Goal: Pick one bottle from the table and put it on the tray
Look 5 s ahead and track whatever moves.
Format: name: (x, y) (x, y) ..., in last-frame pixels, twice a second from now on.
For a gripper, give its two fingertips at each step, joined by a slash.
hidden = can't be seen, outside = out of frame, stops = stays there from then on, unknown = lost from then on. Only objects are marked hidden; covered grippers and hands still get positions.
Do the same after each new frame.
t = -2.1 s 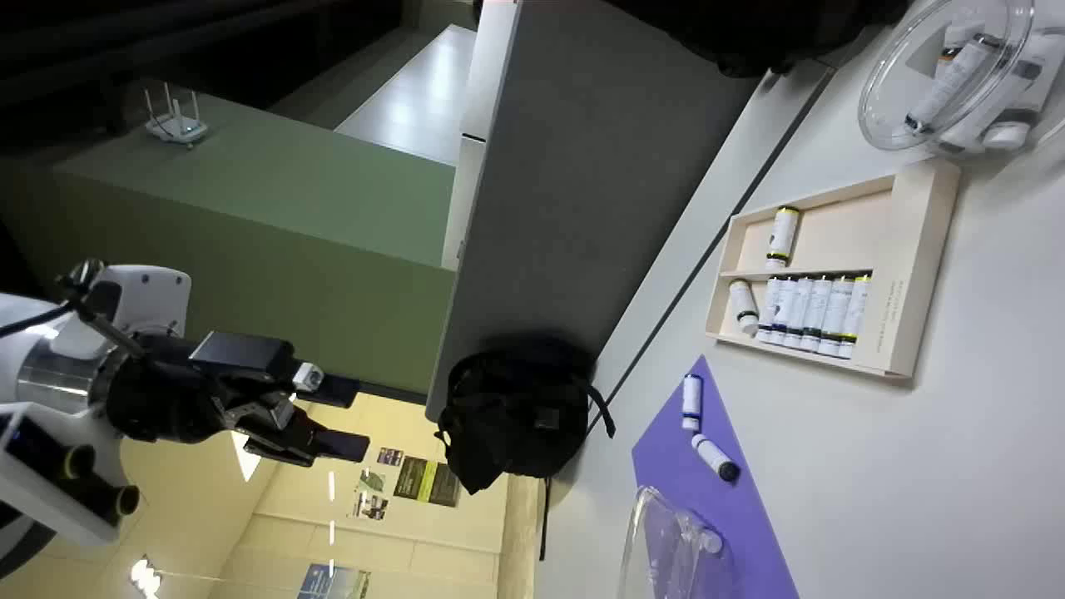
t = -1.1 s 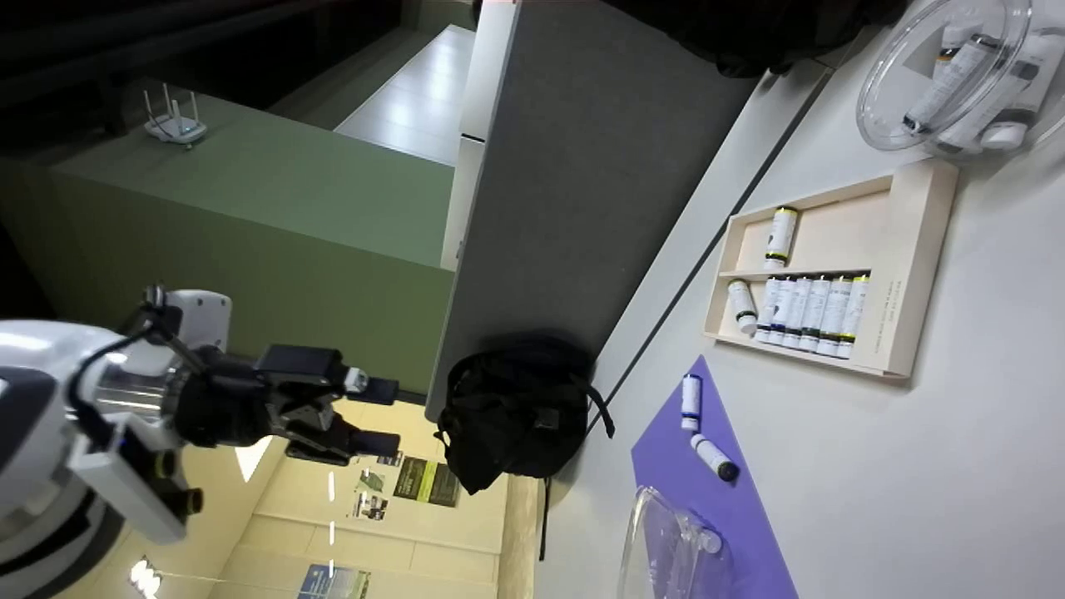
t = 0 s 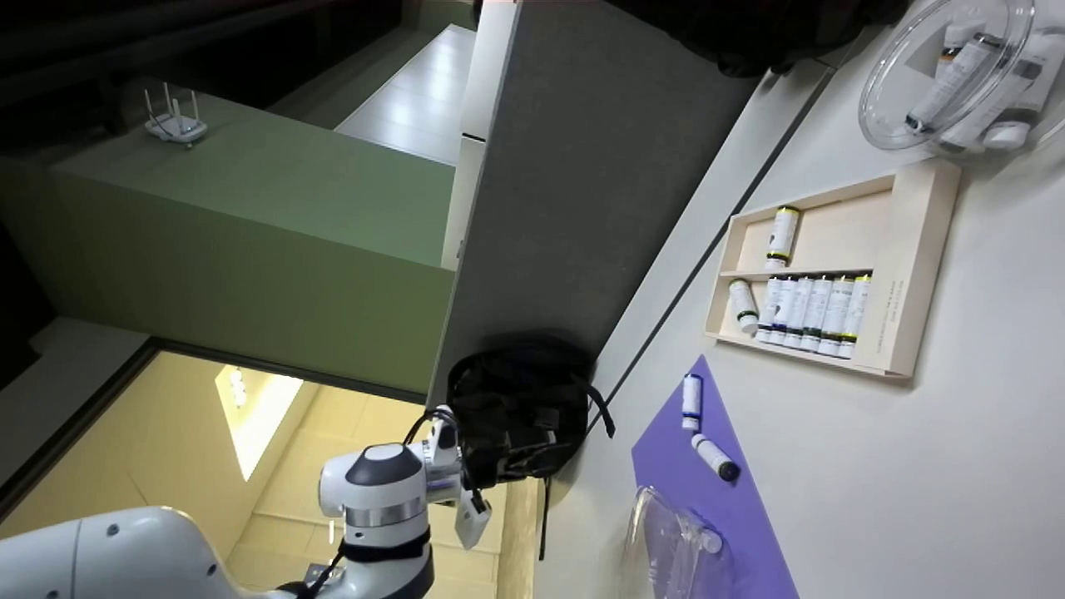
gripper: (566, 436)/(552, 459) (616, 419)/(607, 440) (617, 418)/(607, 439) (632, 415)/(616, 422) (674, 383)/(643, 376) (669, 357)/(635, 352) (679, 392)/(645, 391) (678, 394)/(643, 396) (691, 401)/(655, 400) (696, 406)/(670, 405) (695, 400)/(684, 400)

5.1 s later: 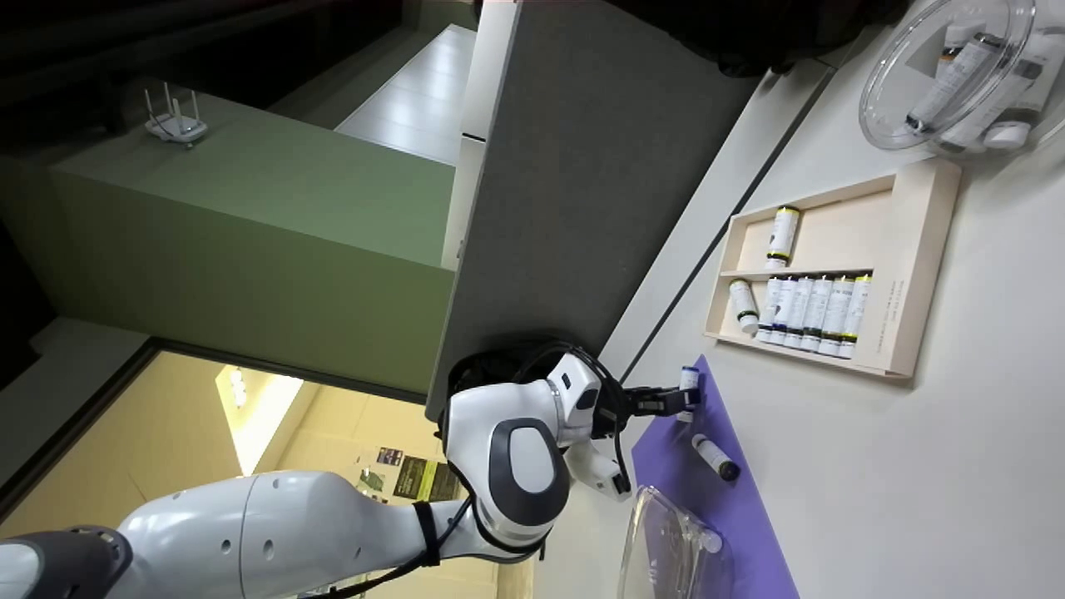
white paint tube with blue bands: (687, 394) (689, 369) (694, 357) (698, 342) (690, 290) (682, 256) (683, 274) (694, 287) (700, 293) (710, 300) (717, 303)
gripper: (694, 395)/(684, 394) (695, 370)/(683, 368) (698, 371)/(685, 369) (707, 343)/(693, 341) (700, 287)/(685, 287) (693, 255)/(679, 256) (694, 276)/(680, 278) (705, 284)/(691, 286) (710, 293)/(696, 295) (720, 299)/(706, 301) (728, 301)/(714, 303)

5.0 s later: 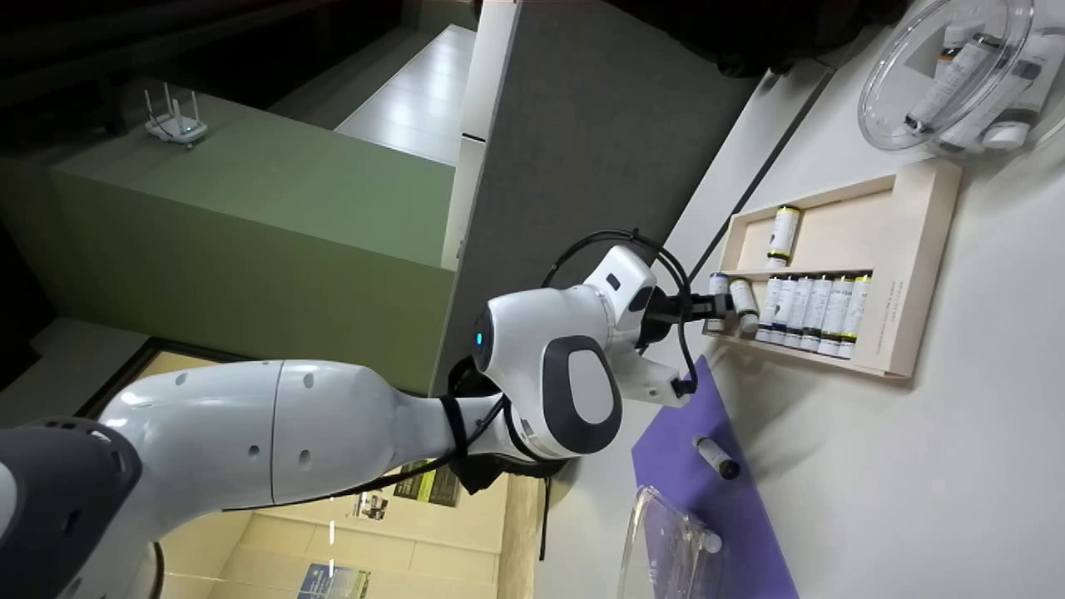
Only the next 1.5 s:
white paint tube with blue bands: (717, 303) (738, 313) (750, 312) (756, 310)
wooden tray of paint tubes: (834, 273) (840, 275) (858, 276) (877, 275)
white paint tube with green bands: (744, 306) (755, 313) (767, 313) (775, 311)
gripper: (728, 301)/(714, 303) (751, 314)/(736, 314) (764, 312)/(748, 312) (763, 305)/(725, 302)

